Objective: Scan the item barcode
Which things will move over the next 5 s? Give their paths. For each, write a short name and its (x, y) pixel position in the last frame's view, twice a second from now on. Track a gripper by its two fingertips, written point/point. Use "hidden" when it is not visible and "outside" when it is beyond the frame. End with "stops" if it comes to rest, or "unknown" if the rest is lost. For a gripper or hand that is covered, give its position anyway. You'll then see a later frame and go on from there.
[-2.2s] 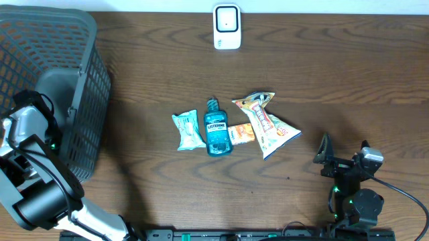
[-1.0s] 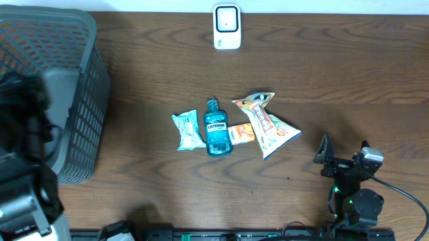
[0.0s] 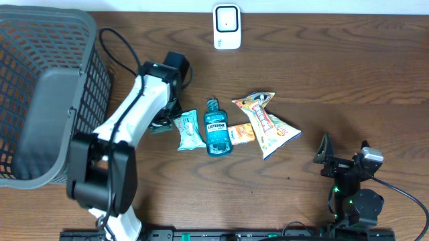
small dark green square box: (161, 123) (167, 129) (170, 128) stops
light teal wipes packet: (189, 130) (190, 130) (195, 130) (200, 130) stops
robot's left gripper: (149, 121)/(166, 117) (155, 130)/(171, 126) (162, 129)/(188, 121) (158, 104)/(189, 97) (89, 1)/outside (36, 39)/(105, 37) outside/(55, 103) outside/(6, 187) outside outside outside/(42, 201)

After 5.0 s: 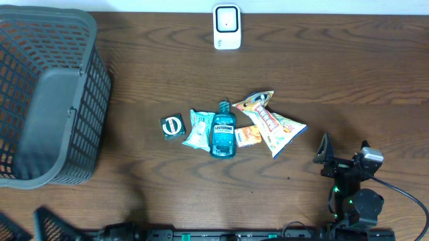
robot's left gripper: outside/(42, 201) (76, 135)/(125, 139) (97, 127)/(137, 129) (106, 132)/(141, 131) (109, 137)/(141, 134) (112, 140)/(144, 137) (117, 147)/(148, 143) (117, 145)/(148, 142) (129, 135)/(162, 140) (124, 135)/(158, 138) (124, 135)/(158, 138)
robot's right gripper: (327, 134)/(361, 141) (327, 134)/(361, 141) (327, 134)/(361, 141) (327, 134)/(361, 141) (327, 134)/(361, 141) (338, 133)/(372, 144) (329, 132)/(361, 139) (326, 131)/(357, 138) (317, 131)/(348, 130) (309, 133)/(342, 126) (284, 118)/(311, 110)

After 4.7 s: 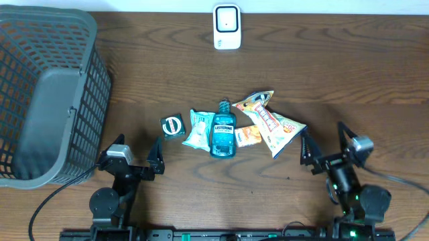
white and yellow snack bag: (271, 123) (271, 123) (272, 122) (275, 117) (279, 111) (279, 110) (279, 109) (280, 107) (281, 106) (268, 106) (246, 108)
robot's right gripper: (302, 130)/(334, 122) (275, 112)/(298, 110) (264, 118)/(264, 118) (284, 129)/(284, 129) (288, 102)/(288, 102) (280, 110)/(280, 110) (272, 108)/(294, 112) (250, 96)/(280, 103) (268, 108)/(273, 109) (249, 122)/(249, 122) (244, 124)/(244, 124)

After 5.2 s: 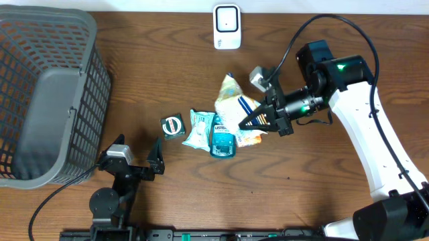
blue Listerine bottle: (223, 131) (223, 131) (226, 131) (236, 130) (240, 129) stops
small orange packet: (248, 136) (248, 136) (250, 135) (261, 129) (264, 127) (265, 126) (265, 126) (265, 126) (265, 126) hidden hidden
white and yellow snack bag: (237, 109) (217, 119) (207, 124) (237, 124) (240, 124) (242, 124) (241, 124) (236, 123) (240, 119) (264, 115) (275, 118)
robot's right gripper: (240, 124)/(240, 124) (224, 132)/(224, 132) (206, 130)/(206, 130) (260, 119)/(260, 119) (264, 109)/(284, 116) (270, 106)/(297, 122) (246, 114)/(268, 133) (234, 111)/(256, 127) (236, 119)/(237, 120) (268, 113)/(268, 113) (278, 120)/(279, 120)

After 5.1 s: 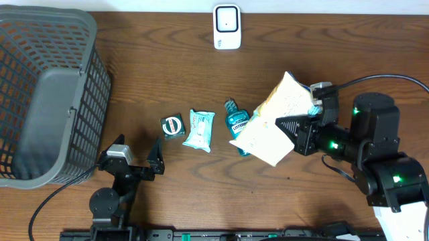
white and yellow snack bag: (277, 119) (265, 107) (235, 71) (230, 22) (233, 3) (278, 2) (351, 23) (420, 54) hidden (426, 102) (426, 102)
robot's right gripper: (278, 121)/(278, 121) (269, 106)/(269, 106) (236, 65)/(236, 65) (231, 24)/(231, 24) outside outside outside outside outside (323, 34)/(359, 30) (258, 100)/(278, 91)

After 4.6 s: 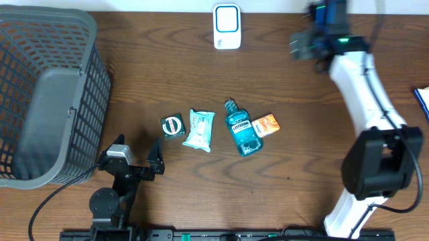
small orange packet: (265, 126) (265, 126) (266, 126) (266, 126) (263, 138) (251, 141) (245, 124) (237, 85) (232, 48) (228, 16) (227, 7)
robot's right gripper: (291, 46)/(324, 38) (258, 104)/(278, 96) (258, 125)/(275, 118) (268, 124)/(268, 124) (266, 137)/(266, 137) (255, 140)/(255, 140) (248, 123)/(248, 123) (239, 74)/(239, 74) (238, 25)/(238, 25) (231, 14)/(231, 14) (236, 10)/(236, 10)

